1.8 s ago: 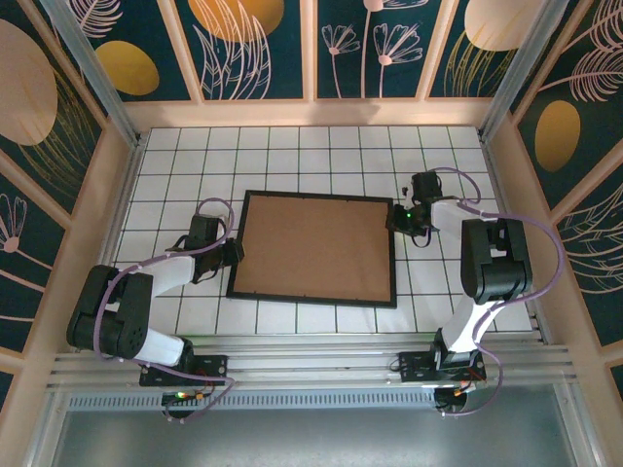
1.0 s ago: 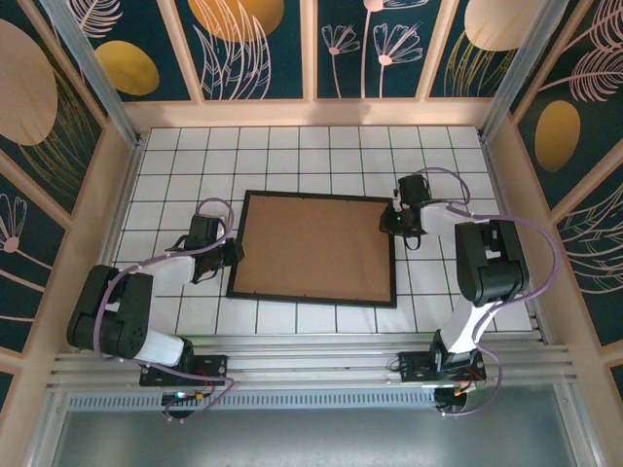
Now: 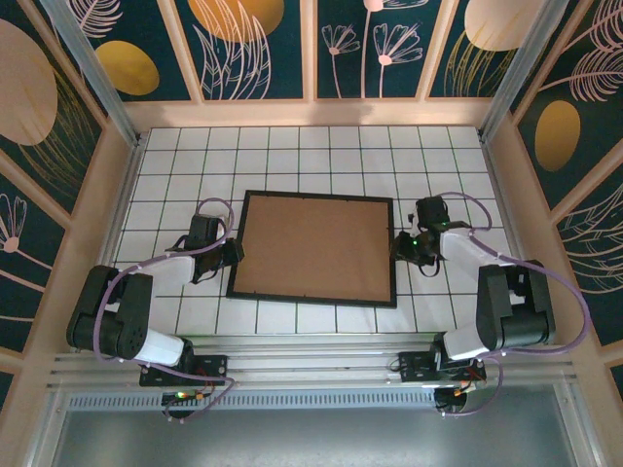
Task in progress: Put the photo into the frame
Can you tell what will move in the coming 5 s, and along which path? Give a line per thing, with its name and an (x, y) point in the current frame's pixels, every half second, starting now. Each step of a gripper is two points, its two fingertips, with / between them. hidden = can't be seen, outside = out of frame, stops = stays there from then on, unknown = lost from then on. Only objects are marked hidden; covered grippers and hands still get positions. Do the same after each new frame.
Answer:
robot's left gripper: (234, 252)/(240, 250) (234, 252)/(240, 250) (234, 252)/(241, 250) (234, 252)/(241, 250) (234, 252)/(241, 250) (234, 252)/(241, 250) (232, 251)/(239, 250) (235, 252)/(241, 251) (233, 252)/(242, 249) (226, 233)/(240, 229) (230, 222)/(238, 219)
robot's right gripper: (395, 253)/(404, 256) (393, 260)/(402, 262) (387, 263)/(396, 266) (391, 260)/(402, 263) (391, 262)/(400, 265) (386, 262)/(397, 265) (382, 258)/(399, 260) (387, 231)/(402, 236) (389, 237)/(394, 239) stops

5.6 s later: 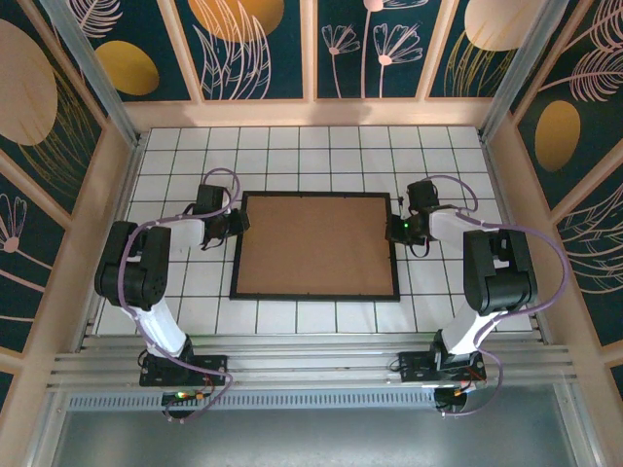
robot's left gripper: (238, 224)/(246, 222) (232, 221)/(241, 218) (234, 222)/(241, 220) (236, 224)/(242, 222) (235, 225)/(244, 222) (236, 225)/(248, 223) (237, 226)/(250, 223) (230, 225)/(246, 221) (229, 256)/(238, 253) (233, 266)/(240, 263) (232, 269)/(239, 266)

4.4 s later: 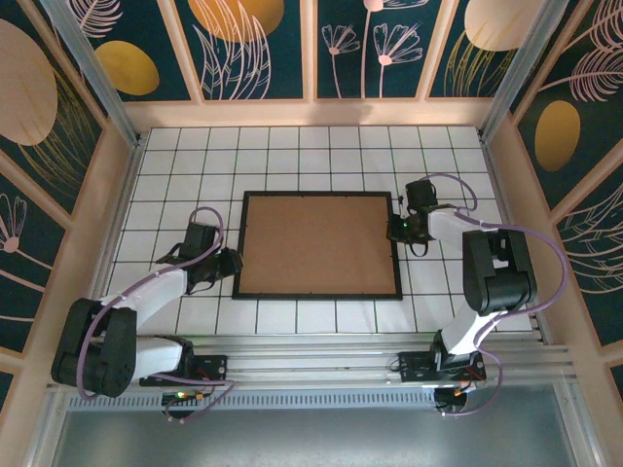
black picture frame with photo: (317, 244) (317, 244) (318, 243) (319, 243) (317, 242) (305, 239) (297, 238) stops
robot's left gripper: (231, 264)/(239, 262) (232, 268)/(238, 266) (235, 270)/(242, 267) (236, 269)/(247, 266) (233, 265)/(250, 260) (218, 232)/(239, 224) (262, 223)/(282, 223) (317, 249)/(332, 267) (326, 269)/(328, 292) (331, 274)/(331, 292) (331, 277)/(331, 288)
robot's right gripper: (390, 234)/(394, 235) (390, 234)/(394, 235) (390, 234)/(394, 235) (392, 233)/(396, 234) (390, 233)/(394, 234) (376, 224)/(382, 225) (371, 200)/(384, 203) (377, 218)/(399, 222) (375, 226)/(396, 230) stops

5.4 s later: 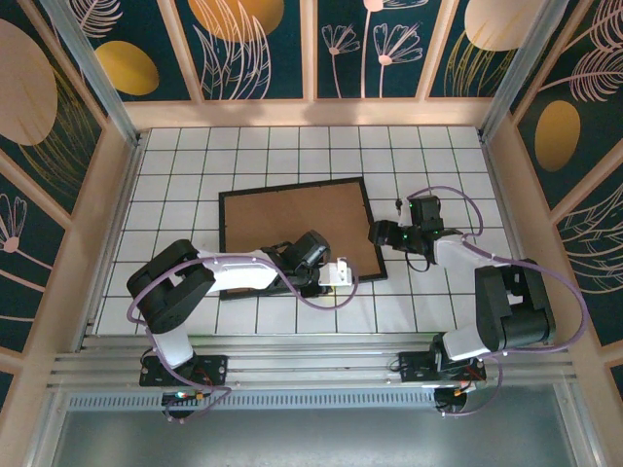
black picture frame with photo: (297, 236) (297, 233) (295, 227) (291, 223) (287, 222) (283, 220) (281, 220) (279, 220) (267, 205) (262, 175) (263, 161)
robot's left gripper: (332, 280)/(332, 284) (332, 275)/(332, 278) (332, 268)/(333, 274) (327, 255)/(332, 277) (323, 246)/(328, 272) (319, 247)/(321, 265) (317, 247)/(319, 256) (316, 247)/(316, 252) (307, 218)/(309, 223) (287, 154)/(292, 159) (278, 125)/(284, 130)
robot's right gripper: (371, 233)/(391, 237) (369, 249)/(387, 256) (368, 251)/(376, 258) (366, 247)/(370, 252) (360, 243)/(363, 248) (359, 241)/(362, 246) (357, 240)/(360, 246) (358, 231)/(363, 244) (389, 174)/(403, 183) (388, 168)/(409, 173) (376, 170)/(398, 171)

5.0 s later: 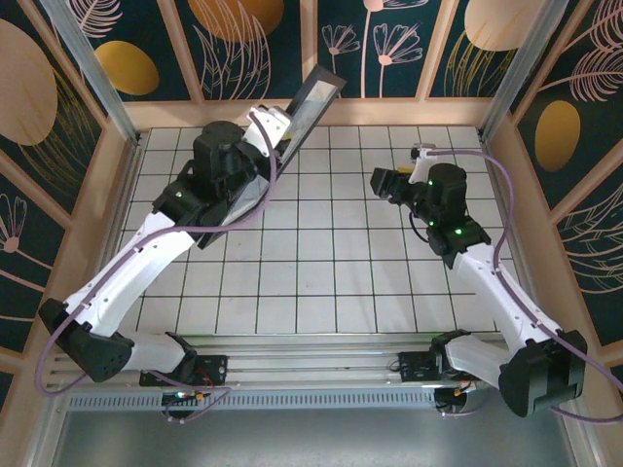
black picture frame with photo: (263, 161) (267, 144) (285, 155) (301, 182) (308, 201) (311, 218) (315, 231) stops
robot's left gripper: (277, 125)/(284, 130) (247, 108)/(254, 109) (235, 108)/(240, 106) (249, 144)/(252, 141) (252, 170)/(253, 167) (254, 192)/(255, 189) (256, 200)/(258, 197) (257, 200)/(260, 192) (255, 195)/(263, 185) (238, 192)/(252, 181) (246, 214)/(264, 205)
robot's right gripper: (376, 170)/(397, 170) (360, 172)/(381, 171) (368, 173)/(391, 173) (378, 175)/(402, 175) (376, 181)/(399, 182) (372, 191)/(394, 192) (369, 206)/(391, 208) (367, 214)/(388, 217) (368, 216)/(389, 220) (368, 221)/(389, 224) (364, 231)/(384, 235)

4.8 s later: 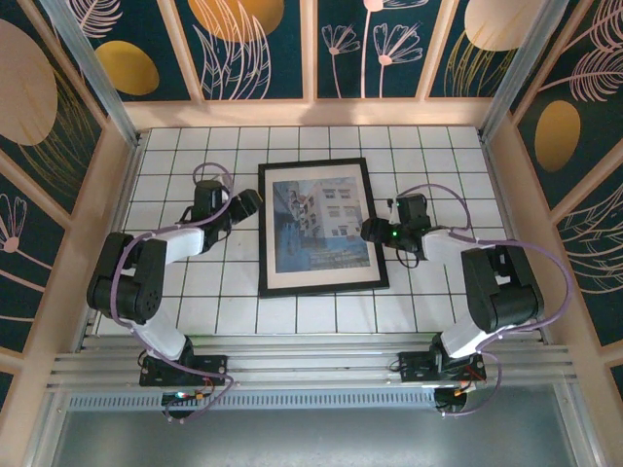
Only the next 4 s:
robot's left gripper: (239, 208)/(256, 197) (251, 221)/(269, 213) (246, 218)/(264, 210) (194, 208)/(224, 196) (142, 243)/(176, 225) (152, 223)/(187, 212) (167, 215)/(202, 209) stops
robot's right gripper: (365, 230)/(386, 234) (360, 238)/(380, 242) (350, 239)/(369, 243) (382, 205)/(411, 207) (415, 207)/(449, 216) (422, 206)/(456, 213) stops

